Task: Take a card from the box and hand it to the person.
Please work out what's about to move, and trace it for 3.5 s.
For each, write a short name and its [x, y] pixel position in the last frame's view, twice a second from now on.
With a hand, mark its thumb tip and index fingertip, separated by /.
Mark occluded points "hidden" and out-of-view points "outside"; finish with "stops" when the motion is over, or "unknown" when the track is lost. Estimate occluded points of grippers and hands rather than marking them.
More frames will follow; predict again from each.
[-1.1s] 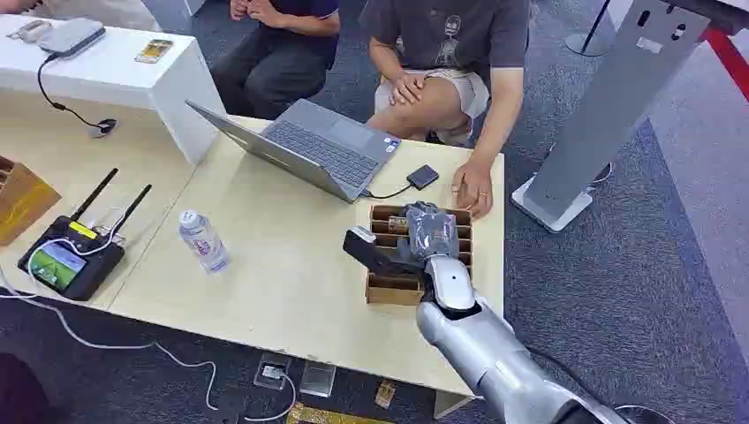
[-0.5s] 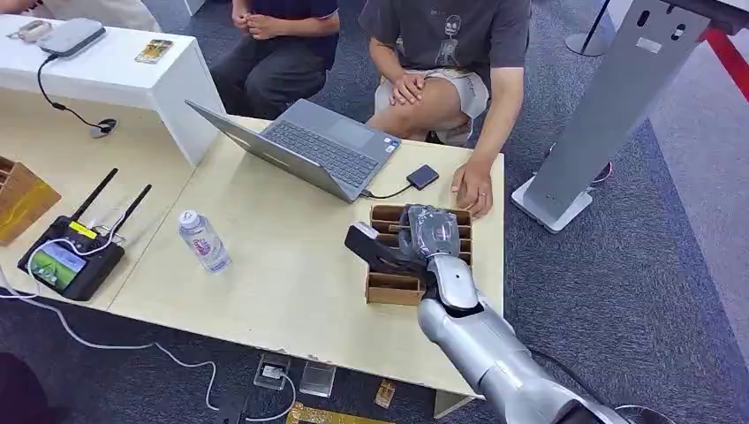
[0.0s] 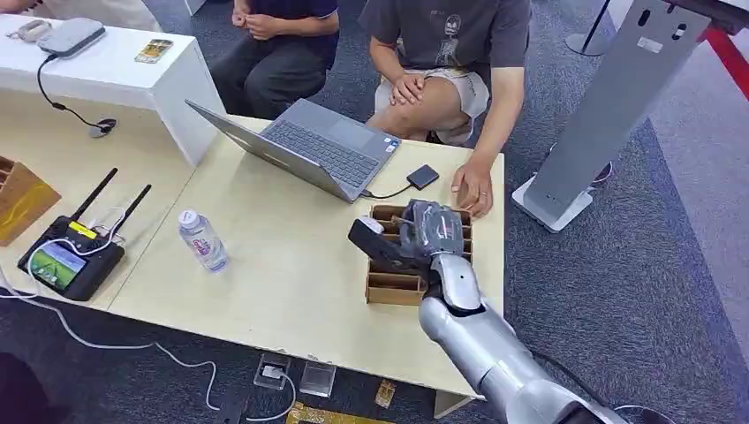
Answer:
small card: [407, 223] [428, 173] [451, 137] [444, 127] [412, 77] hidden hidden hidden
robot hand: [406, 226]/[412, 210] [414, 176]/[429, 164] [448, 141]/[460, 122] [452, 153]/[459, 118] [440, 184]/[451, 110] [435, 192]/[465, 107] [437, 227]/[484, 163] [438, 261]/[504, 218]
right hand of person in grey shirt: [453, 191]/[460, 210] [452, 149]/[465, 164] [440, 137]/[427, 153] [433, 122]/[439, 133] [414, 81]/[416, 91] [440, 143]/[447, 156] [444, 156]/[452, 166] [449, 168]/[457, 177]
left hand of person in grey shirt: [425, 81]/[420, 98] [427, 82]/[423, 98] [426, 82]/[423, 100] [422, 78]/[420, 94] [414, 62]/[415, 73] [441, 64]/[438, 74] [438, 66]/[437, 76] [436, 68]/[435, 78]
right hand of person in navy shirt: [246, 16]/[243, 23] [246, 18]/[243, 25] [246, 19]/[243, 26] [250, 16]/[248, 22] [263, 0]/[260, 1] outside outside outside
left hand of person in navy shirt: [243, 15]/[241, 23] [243, 15]/[241, 25] [243, 18]/[241, 27] [242, 22]/[239, 32] [237, 37]/[231, 47] stops

